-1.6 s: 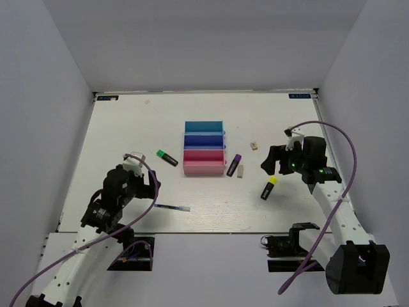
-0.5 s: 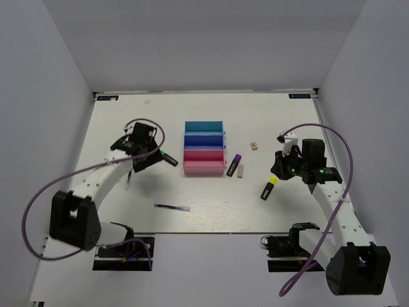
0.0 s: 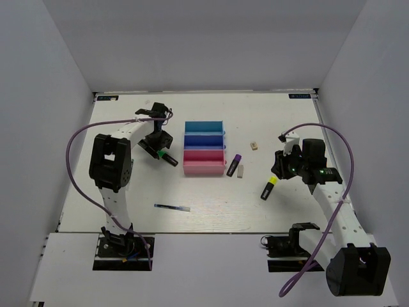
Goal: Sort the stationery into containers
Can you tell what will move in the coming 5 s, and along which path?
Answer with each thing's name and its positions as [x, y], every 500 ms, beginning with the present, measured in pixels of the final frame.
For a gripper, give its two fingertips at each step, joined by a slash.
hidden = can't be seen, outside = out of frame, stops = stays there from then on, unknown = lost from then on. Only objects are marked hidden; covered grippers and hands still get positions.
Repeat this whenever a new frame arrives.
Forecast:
green-capped black highlighter: [167, 158] [165, 155] [163, 152] [188, 134] [201, 118] [201, 119] [200, 125] [198, 129] hidden hidden hidden
robot's left gripper: [158, 158]/[167, 149] [162, 162]/[167, 156] [159, 159]/[163, 156] [182, 127]/[186, 124] [198, 114]/[203, 111] [198, 117]/[202, 114] [194, 123]/[201, 118] [198, 119]/[198, 119] [218, 133]/[220, 133] [240, 167]/[245, 171] [235, 158]/[242, 165]

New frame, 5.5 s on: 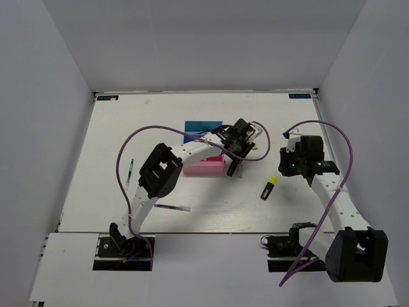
purple-capped black highlighter: [234, 165] [234, 164] [232, 164] [233, 159] [227, 122] [204, 118] [204, 119] [205, 122] [203, 131] stops
robot's left gripper: [235, 156]/[241, 161] [235, 156]/[240, 160] [238, 157]/[242, 160] [242, 153]/[246, 156] [227, 109]/[231, 111] [211, 111]/[214, 114] [214, 111]/[217, 115] [213, 113]/[215, 117] [208, 113]/[214, 120] [165, 130]/[183, 132] [137, 181]/[156, 180]
robot's right gripper: [280, 168]/[282, 168] [279, 168]/[282, 168] [279, 168]/[282, 168] [279, 168]/[283, 167] [279, 168]/[283, 167] [278, 168]/[283, 168] [278, 169]/[283, 168] [276, 170]/[284, 168] [270, 171]/[282, 167] [271, 201]/[267, 184] [272, 198]/[265, 184]

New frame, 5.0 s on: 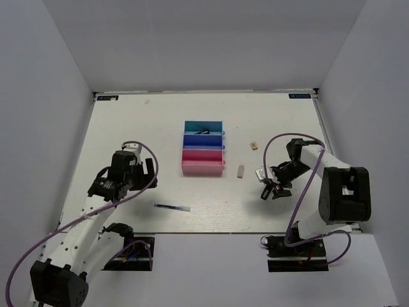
yellow-capped black highlighter: [268, 188] [268, 190] [268, 192] [241, 144] [204, 133] hidden hidden [210, 132] stops
green pen with clear cap: hidden hidden hidden hidden hidden hidden hidden hidden [130, 174] [130, 174] [141, 163]
robot's left gripper: [137, 182]/[156, 180] [134, 182]/[152, 179] [134, 182]/[152, 179] [134, 182]/[152, 179] [134, 182]/[152, 179] [133, 182]/[152, 179] [133, 182]/[152, 179] [139, 182]/[139, 182] [127, 177]/[136, 174] [127, 173]/[133, 172] [135, 167]/[136, 167]
robot's right gripper: [272, 198]/[265, 184] [273, 195]/[268, 185] [271, 193]/[269, 188] [249, 141]/[248, 136] [215, 128]/[215, 123] [211, 123]/[211, 118] [210, 129]/[210, 119] [214, 124]/[214, 123] [246, 147]/[246, 147] [252, 163]/[252, 163] [251, 164]/[258, 161]

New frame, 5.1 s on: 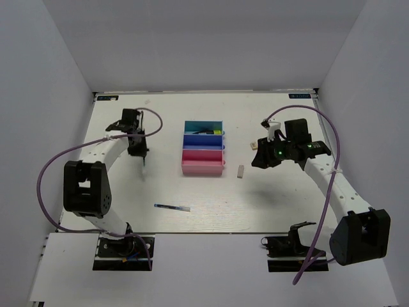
green pen with clear cap: [144, 160] [194, 136] [201, 136] [203, 145] stops
blue pen with clear cap: [172, 207] [172, 207] [172, 207] [172, 207] [172, 207] [172, 207] [172, 207] [173, 206] [178, 195] [190, 157] [204, 136]
robot's left gripper: [145, 155]/[145, 155] [197, 133]/[197, 134] [208, 133]/[208, 133] [204, 130]/[208, 142] [192, 136]/[192, 136] [158, 198]/[171, 192] [162, 209]/[167, 201] [165, 204]/[166, 203] [172, 189]/[173, 188] [185, 148]/[185, 147] [198, 130]/[198, 129]
robot's right gripper: [252, 164]/[258, 161] [254, 162]/[260, 160] [256, 162]/[263, 160] [256, 163]/[266, 161] [258, 158]/[266, 156] [257, 158]/[266, 156] [258, 157]/[268, 154] [259, 156]/[269, 153] [261, 155]/[271, 153] stops

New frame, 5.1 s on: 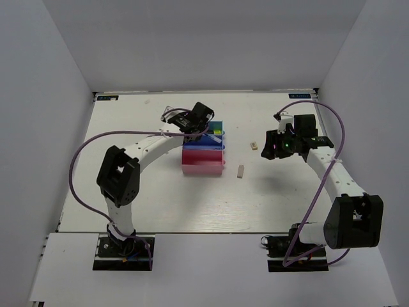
blue pen with clear cap: [205, 134] [203, 139] [203, 144] stops
small tan eraser: [254, 146] [254, 146] [254, 146] [254, 146] [254, 146] [254, 147] [247, 149] [228, 149] [212, 158] [208, 163] [208, 163]
robot's left gripper: [198, 130]/[198, 130] [195, 133]/[195, 132] [191, 138]/[195, 132] [200, 138]/[205, 136] [162, 177]/[177, 184] [154, 186]/[169, 193] stops
robot's right gripper: [262, 154]/[272, 152] [263, 155]/[274, 153] [264, 155]/[274, 153] [260, 147]/[265, 146] [245, 144]/[255, 140] [251, 146]/[257, 144] [248, 153]/[250, 152] [221, 150]/[223, 149] [209, 157]/[215, 152] [221, 157]/[221, 157] [243, 168]/[248, 162]

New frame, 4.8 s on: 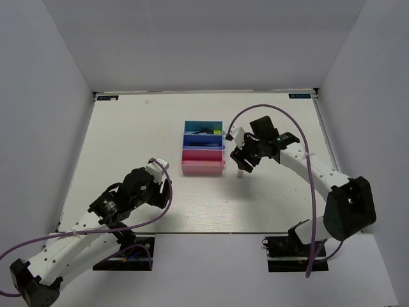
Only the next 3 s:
long grey-white eraser: [240, 171] [240, 171] [240, 171] [239, 169] [221, 156] [209, 157] [208, 161]
robot's right gripper: [239, 167]/[245, 155] [237, 169]/[244, 166] [237, 173]/[245, 172] [242, 171]/[242, 171] [221, 153]/[222, 152] [204, 156]/[208, 152] [211, 155]/[211, 155]

